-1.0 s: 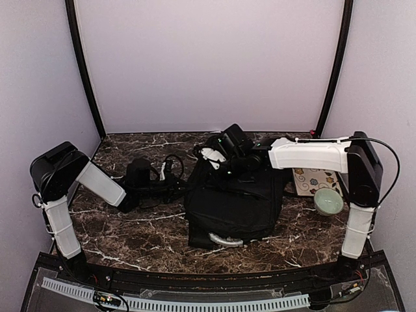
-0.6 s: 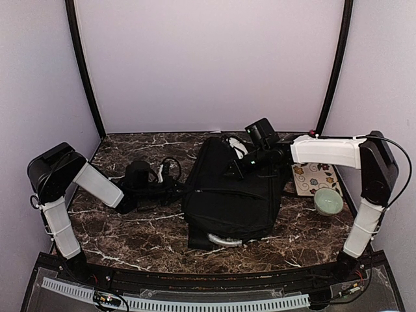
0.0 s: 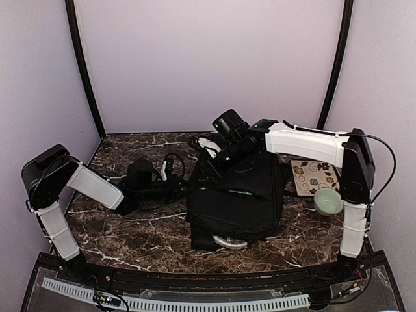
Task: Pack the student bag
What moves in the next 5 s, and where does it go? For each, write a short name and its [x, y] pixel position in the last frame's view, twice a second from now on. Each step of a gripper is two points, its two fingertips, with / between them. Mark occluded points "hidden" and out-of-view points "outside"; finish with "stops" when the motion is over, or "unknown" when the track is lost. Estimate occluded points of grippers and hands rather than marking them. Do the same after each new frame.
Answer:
black backpack: [235, 191] [236, 192] [236, 192] [236, 192] [236, 192] [236, 192] [234, 191] [228, 190] [226, 190] stops
left gripper: [192, 185]/[192, 189] [191, 186]/[191, 189] [189, 187]/[189, 190] [189, 187]/[189, 190] [189, 187]/[189, 190] [189, 187]/[189, 191] [188, 188]/[188, 191] [182, 187]/[182, 190] [181, 187]/[181, 190] [178, 186]/[178, 189] [170, 144]/[168, 148]
right gripper: [196, 181]/[203, 184] [191, 188]/[197, 191] [199, 190]/[206, 192] [203, 191]/[208, 194] [205, 192]/[209, 194] [210, 191]/[213, 193] [226, 193]/[228, 195] [250, 195]/[253, 196] [262, 196]/[264, 198] [261, 194]/[264, 196] [273, 157]/[283, 163]

